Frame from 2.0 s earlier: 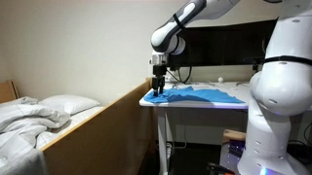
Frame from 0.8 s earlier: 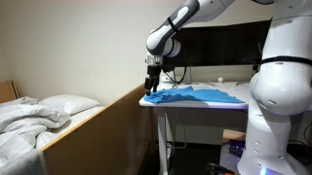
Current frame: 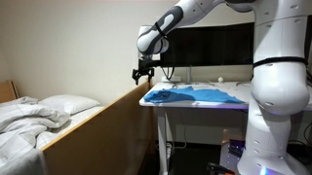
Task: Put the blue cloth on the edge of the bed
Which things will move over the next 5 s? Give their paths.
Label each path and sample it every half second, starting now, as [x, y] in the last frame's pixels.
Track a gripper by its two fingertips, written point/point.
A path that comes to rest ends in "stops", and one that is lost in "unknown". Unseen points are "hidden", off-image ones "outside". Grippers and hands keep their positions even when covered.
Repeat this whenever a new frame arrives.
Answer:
blue cloth: [190, 96] [190, 96] [190, 96] [190, 96] [190, 96] [190, 96] [188, 96] [182, 95] [176, 94] [168, 92] [157, 85]
gripper: [148, 83]/[137, 85] [151, 79]/[139, 80] [155, 81]/[144, 82] [161, 86]/[149, 88] [162, 91]/[151, 93] [161, 94]/[150, 96] [160, 96]/[152, 98] [156, 97]/[154, 97] [150, 92]/[148, 92] [141, 77]/[139, 77] [142, 62]/[140, 62]

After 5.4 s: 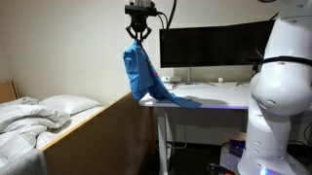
blue cloth: [149, 80] [140, 73] [132, 72] [116, 84] [113, 97] [110, 106] [104, 104] [99, 101] [100, 112] [114, 122] [114, 122]
gripper: [140, 46]/[138, 46] [139, 24]/[136, 23] [126, 20]/[123, 20] [113, 30]/[110, 30] [101, 45]/[98, 45] [97, 61]/[94, 61] [87, 66]/[84, 66] [73, 63]/[70, 63] [73, 65]/[69, 65] [77, 60]/[63, 59] [79, 56]/[59, 54]

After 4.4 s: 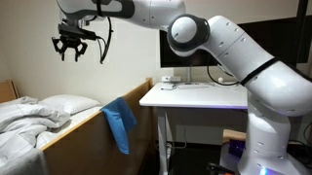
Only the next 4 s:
gripper: [76, 61]/[64, 60] [80, 57]/[59, 55] [82, 50]/[62, 48] [92, 42]/[71, 41] [99, 32]/[79, 29] [110, 26]/[91, 23] [124, 23]/[107, 20] [142, 30]/[126, 28] [147, 47]/[132, 42]

